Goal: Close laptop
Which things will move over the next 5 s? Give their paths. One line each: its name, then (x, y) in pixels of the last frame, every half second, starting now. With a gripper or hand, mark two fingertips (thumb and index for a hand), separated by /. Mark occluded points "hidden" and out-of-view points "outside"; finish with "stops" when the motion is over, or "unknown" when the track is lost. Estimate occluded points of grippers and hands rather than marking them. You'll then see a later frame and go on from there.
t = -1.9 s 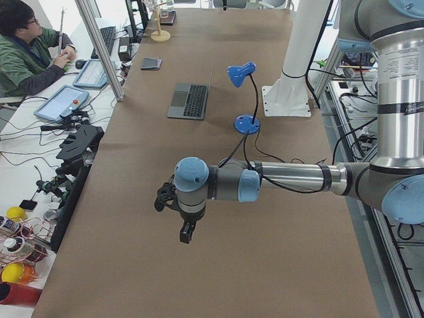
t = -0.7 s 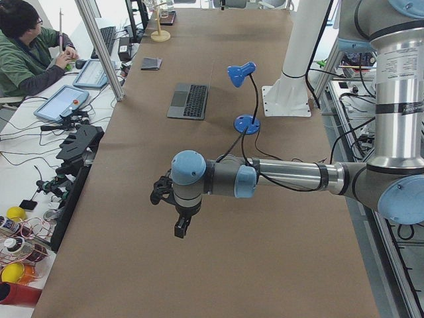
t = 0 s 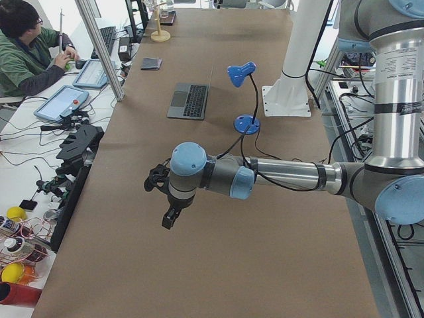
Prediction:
reacher stick with green handle: (61, 39) (60, 36) (59, 33) (56, 34) stops
left gripper: (166, 229)/(168, 226) (160, 203)/(162, 200) (163, 177)/(165, 174) (180, 149)/(182, 147) (198, 121)/(200, 119) (205, 105)/(207, 103) (204, 97)/(206, 96) (203, 90)/(205, 89) (200, 87)/(201, 85) (193, 87)/(194, 86) (185, 97)/(187, 95)
right gripper: (218, 9)/(219, 8) (215, 16)/(216, 16) (214, 25)/(216, 24) (219, 35)/(221, 34) (224, 45)/(226, 45) (224, 52)/(225, 51) (219, 55)/(220, 54) (214, 59)/(216, 58) (209, 61)/(210, 60) (203, 62)/(204, 61) (194, 66)/(196, 65)
hand on the left: (66, 54)/(71, 57) (66, 54)/(71, 57) (65, 54)/(70, 57) (64, 55)/(69, 58) (63, 55)/(68, 59) (61, 56)/(66, 59) (59, 56)/(64, 59) (56, 57)/(61, 60) stops
hand on the right: (65, 51)/(68, 56) (64, 51)/(68, 56) (63, 51)/(67, 56) (62, 51)/(67, 56) (61, 52)/(66, 56) (59, 51)/(64, 56) (58, 50)/(62, 55) stops

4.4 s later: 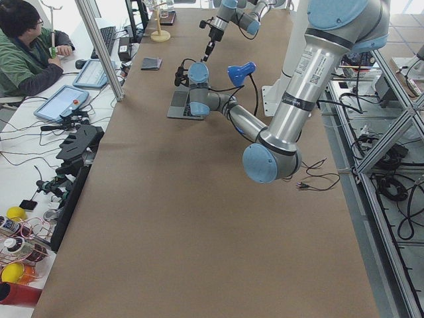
left gripper: (194, 86)/(195, 85) (186, 96)/(188, 94) (179, 105)/(180, 103) (176, 105)/(177, 103) (177, 98)/(178, 96) (170, 108)/(172, 106) (161, 123)/(165, 124) (152, 159)/(159, 162) (151, 222)/(162, 222) (165, 236)/(172, 235) (179, 248)/(184, 245)
right gripper: (204, 62)/(205, 61) (196, 66)/(197, 65) (187, 70)/(188, 69) (184, 68)/(185, 67) (186, 58)/(187, 57) (191, 42)/(192, 41) (198, 27)/(199, 26) (203, 18)/(205, 17) outside outside outside

